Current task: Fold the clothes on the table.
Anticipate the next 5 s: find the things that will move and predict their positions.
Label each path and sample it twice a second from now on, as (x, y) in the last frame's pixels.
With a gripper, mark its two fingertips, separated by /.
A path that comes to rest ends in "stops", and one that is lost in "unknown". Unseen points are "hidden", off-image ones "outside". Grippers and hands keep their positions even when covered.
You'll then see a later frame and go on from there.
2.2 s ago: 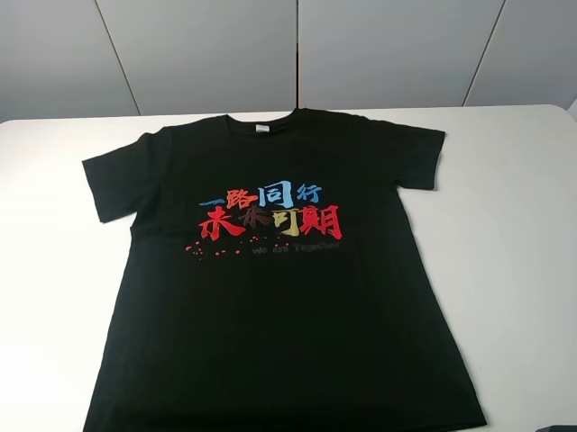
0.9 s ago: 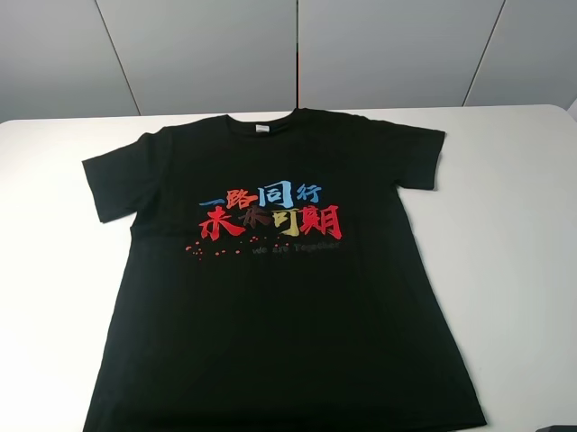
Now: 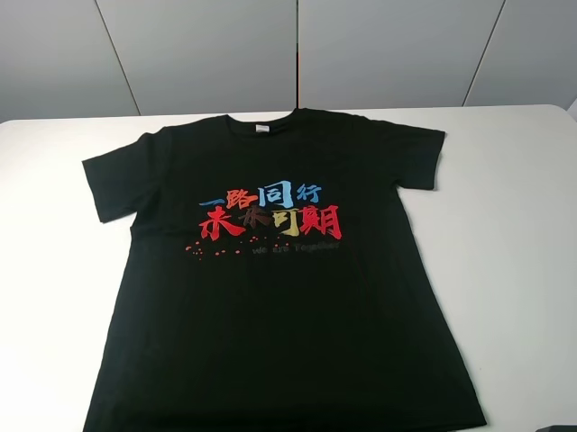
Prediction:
black printed T-shirt: (276, 274) (276, 274) (276, 274) (276, 274) (276, 274) (276, 274) (276, 274) (270, 272) (264, 270) (262, 268) (261, 265)
left gripper: outside outside outside (39, 176)/(39, 156) (126, 228)/(140, 188) (135, 245)/(151, 201) (138, 252)/(154, 207) (142, 238)/(152, 210) (146, 224)/(150, 213) (148, 219)/(151, 212) (149, 217)/(151, 210)
right gripper: outside outside outside (495, 99)/(491, 90) (477, 112)/(473, 102) (438, 142)/(433, 133) (404, 157)/(398, 147) (394, 175)/(389, 164) (385, 192)/(380, 182) (372, 217)/(372, 191) (374, 232)/(373, 195)

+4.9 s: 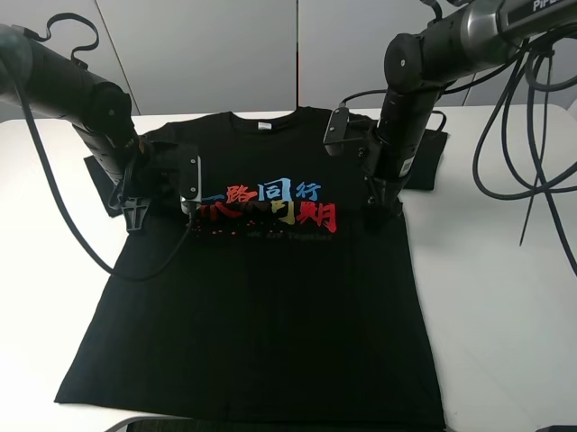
black printed T-shirt: (261, 266) (264, 262) (268, 257) (273, 239) (286, 167) (292, 81) (292, 68) (294, 67) (297, 65) (302, 53) (298, 117)
left gripper: (149, 218)/(151, 211) (149, 217)/(152, 209) (151, 216)/(153, 209) (152, 191)/(154, 184) (157, 92)/(160, 85) (155, 14)/(158, 8) (149, 20)/(151, 13) outside outside outside (125, 71)/(128, 65)
right gripper: (373, 231)/(373, 193) (379, 225)/(378, 199) (386, 212)/(385, 205) (392, 188)/(391, 181) (411, 104)/(410, 96) (423, 14)/(422, 8) (424, 23)/(423, 16) outside outside outside (442, 75)/(441, 67)

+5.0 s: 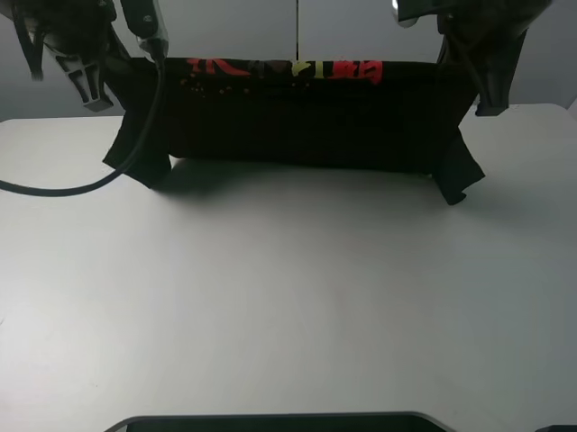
black printed T-shirt: (298, 117) (273, 183) (265, 198) (273, 192) (278, 198) (288, 199) (289, 203) (292, 209) stops
left gripper: (125, 71)/(128, 65) (88, 145)/(92, 138) (82, 159)/(86, 152) (117, 162)/(120, 155) (145, 172)/(148, 164) (163, 178)/(166, 171) (163, 180)/(169, 170) (145, 193)/(171, 177) (119, 175)/(167, 174) (118, 199)/(162, 195) (124, 218)/(157, 215)
right gripper: (442, 75)/(441, 67) (432, 174)/(431, 167) (422, 190)/(421, 183) (415, 155)/(414, 147) (404, 160)/(403, 152) (398, 160)/(397, 153) (395, 172)/(391, 164) (414, 179)/(390, 172) (456, 161)/(402, 173) (459, 173)/(401, 184) (462, 182)/(401, 191)

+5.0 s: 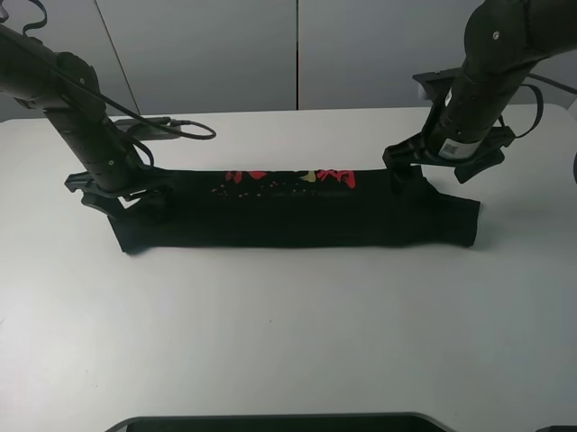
black printed T-shirt: (292, 209) (292, 209) (292, 209) (292, 208) (281, 204) (266, 198) (252, 193) (223, 200) (215, 207) (209, 208) (202, 206)
left gripper: (124, 218)/(157, 215) (124, 218)/(157, 215) (124, 218)/(157, 215) (126, 219)/(158, 215) (126, 219)/(158, 215) (126, 219)/(158, 216) (125, 220)/(158, 216) (125, 219)/(158, 216) (124, 210)/(161, 207) (123, 160)/(172, 161) (123, 126)/(172, 127)
right gripper: (461, 181)/(399, 190) (474, 193)/(413, 200) (464, 223)/(402, 225) (433, 220)/(415, 219) (398, 195)/(389, 192) (362, 164)/(354, 160) (326, 133)/(319, 127) (244, 166)/(237, 160) (210, 196)/(203, 191) (201, 188)/(189, 180) (209, 180)/(167, 167)

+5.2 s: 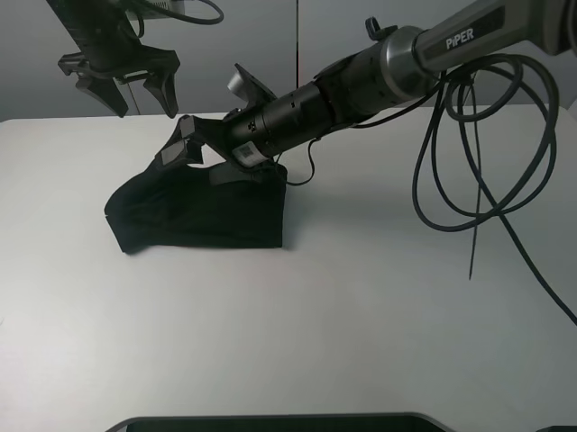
left gripper: (123, 115)/(172, 116) (110, 116)/(160, 120) (8, 104)/(76, 103) outside outside outside outside outside outside outside outside
right gripper: (212, 178)/(160, 163) (308, 121)/(254, 132) (428, 84)/(376, 95) (571, 167)/(505, 153) outside outside outside outside outside outside outside

